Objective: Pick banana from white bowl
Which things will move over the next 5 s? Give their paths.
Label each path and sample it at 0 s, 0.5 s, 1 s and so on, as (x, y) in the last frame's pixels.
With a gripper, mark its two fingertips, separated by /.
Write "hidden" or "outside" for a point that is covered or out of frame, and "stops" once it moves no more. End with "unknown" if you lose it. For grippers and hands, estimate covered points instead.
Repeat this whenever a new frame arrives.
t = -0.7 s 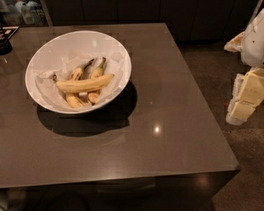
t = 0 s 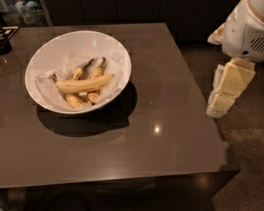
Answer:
robot gripper: (214, 115)/(209, 40) (189, 108)/(183, 35) (164, 102)/(158, 30) (141, 98)/(134, 27) (129, 95)/(120, 25) (118, 91)/(109, 23) (103, 92)/(95, 27) (90, 95)/(84, 35) (84, 98)/(81, 42) (83, 100)/(81, 47) (83, 102)/(82, 52)

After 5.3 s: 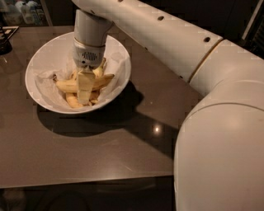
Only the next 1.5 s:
yellow banana: (84, 85) (83, 86) (83, 85) (84, 76)
robot gripper: (83, 103)/(82, 55) (83, 99)/(83, 75) (83, 95)/(85, 79) (86, 87)/(87, 71)

